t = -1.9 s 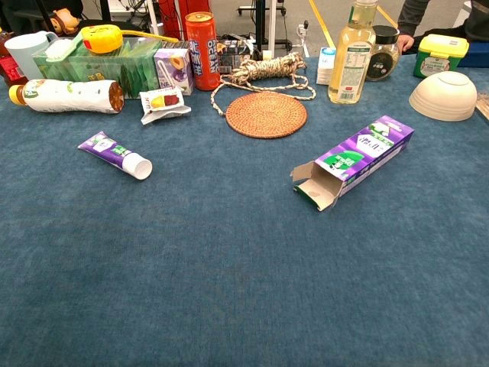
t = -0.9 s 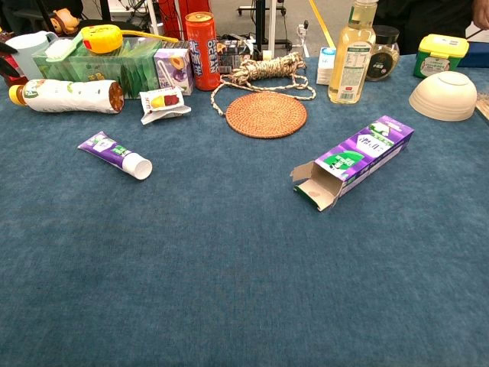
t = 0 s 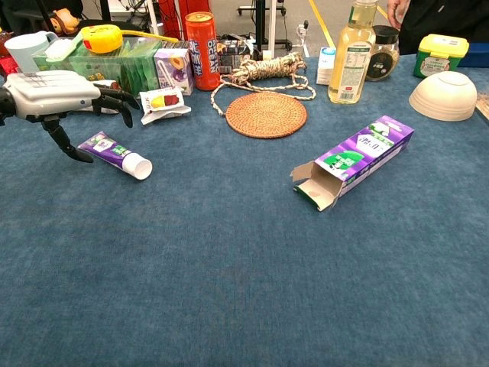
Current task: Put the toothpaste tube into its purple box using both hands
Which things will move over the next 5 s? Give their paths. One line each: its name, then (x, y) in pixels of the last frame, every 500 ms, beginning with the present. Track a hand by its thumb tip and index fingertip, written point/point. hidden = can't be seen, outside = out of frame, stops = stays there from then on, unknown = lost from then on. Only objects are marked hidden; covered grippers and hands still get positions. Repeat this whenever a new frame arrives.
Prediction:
purple toothpaste tube with white cap: (116, 155) (117, 155) (117, 155) (118, 156) (118, 152) (115, 143) (108, 122) (88, 80) (67, 43) (65, 47) (62, 52)
left robot hand: (93, 161)/(131, 127) (102, 161)/(125, 137) (104, 159)/(121, 139) (105, 161)/(117, 144) (108, 159)/(111, 143) (108, 150)/(103, 134) (103, 130)/(95, 113) (81, 91)/(71, 70) (56, 55)/(45, 30) (55, 59)/(44, 34) (52, 64)/(41, 39)
right robot hand: outside outside outside outside outside outside outside (487, 115)/(446, 50) (455, 150)/(389, 92) (417, 160)/(343, 115) (403, 163)/(331, 132)
human hand on the left: (402, 21)/(399, 29) (410, 53)/(401, 54) (447, 41)/(437, 43) (461, 40)/(449, 41) (457, 40)/(445, 41) (455, 39)/(443, 40) (455, 40)/(443, 40) outside (455, 39)/(443, 41) stops

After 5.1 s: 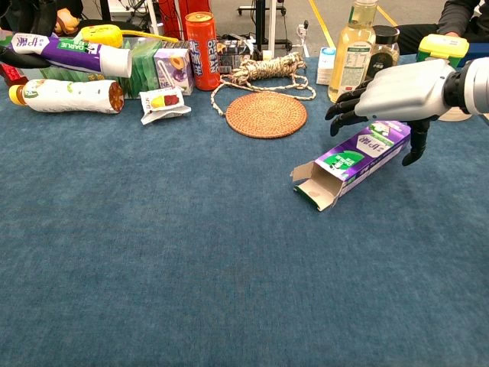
purple toothpaste tube with white cap: (60, 52) (57, 53) (79, 60) (107, 51) (148, 57) (172, 67) (174, 81) (179, 87) (190, 92) (196, 90) (206, 79)
purple cardboard toothpaste box: (357, 160) (363, 159) (360, 118) (362, 101) (345, 118) (329, 125) (324, 118) (317, 117) (306, 120) (297, 116) (290, 103)
left robot hand: (50, 64)/(40, 38) (47, 67)/(36, 41) (68, 73)/(58, 48) (99, 63)/(91, 37) (141, 69)/(136, 43) (166, 77)/(161, 53) (167, 90)/(164, 67) (173, 97)/(169, 74) (185, 103)/(182, 79) (187, 97)/(183, 71) (193, 80)/(176, 34)
right robot hand: (403, 164)/(332, 135) (396, 164)/(355, 136) (388, 135)/(362, 99) (387, 122)/(366, 83) (372, 139)/(348, 98) (358, 147)/(335, 105) (352, 141)/(331, 98) (347, 141)/(326, 97) (334, 141)/(316, 98) (326, 139)/(311, 96) (318, 128)/(307, 86)

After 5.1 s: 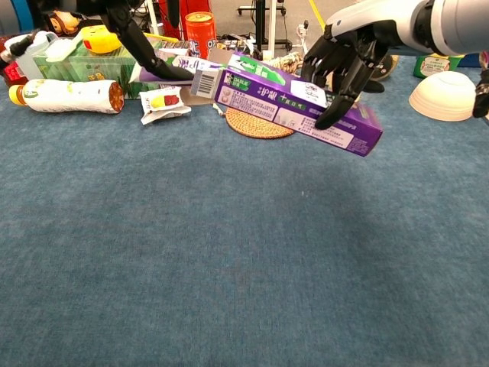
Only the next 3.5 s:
purple cardboard toothpaste box: (289, 101) (296, 70) (315, 31) (332, 41) (338, 103) (346, 140) (349, 157) (349, 157)
right robot hand: (316, 126)/(306, 84) (323, 93)/(318, 54) (329, 45)/(332, 17) (344, 56)/(342, 29) (363, 127)/(346, 87) (373, 152)/(349, 114) (407, 146)/(371, 94) (446, 125)/(405, 55)

